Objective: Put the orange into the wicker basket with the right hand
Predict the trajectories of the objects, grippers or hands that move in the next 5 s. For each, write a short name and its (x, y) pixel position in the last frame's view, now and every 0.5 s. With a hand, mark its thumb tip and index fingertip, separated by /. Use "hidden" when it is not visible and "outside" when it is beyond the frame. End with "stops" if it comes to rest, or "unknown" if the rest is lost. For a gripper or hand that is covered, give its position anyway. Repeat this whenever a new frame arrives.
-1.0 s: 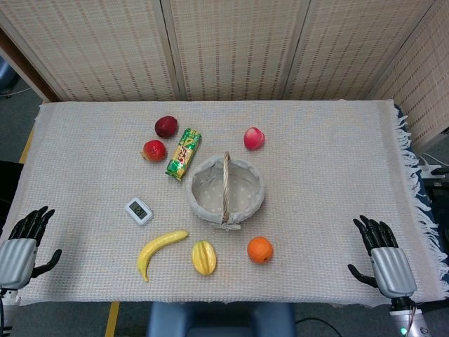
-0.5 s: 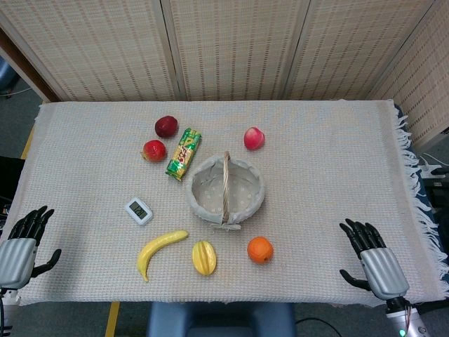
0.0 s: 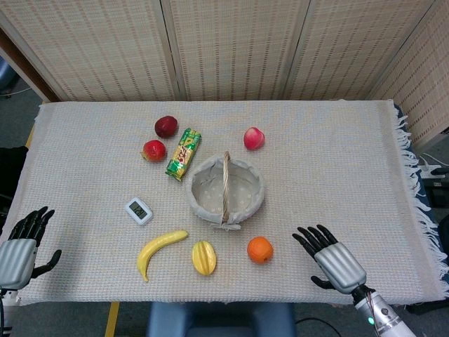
orange: (260, 250) (260, 250) (260, 250) (257, 246) (269, 214) (257, 185) (251, 188) (246, 187) (227, 188) (223, 196) (235, 201)
right robot hand: (312, 277)/(293, 234) (276, 279)/(253, 239) (267, 272)/(248, 234) (254, 259)/(245, 235) (264, 229)/(257, 201) (250, 197)/(246, 171) (244, 200)/(240, 174) (244, 201)/(241, 164) (244, 200)/(243, 154) (273, 222)/(268, 174) (327, 257)/(323, 210)

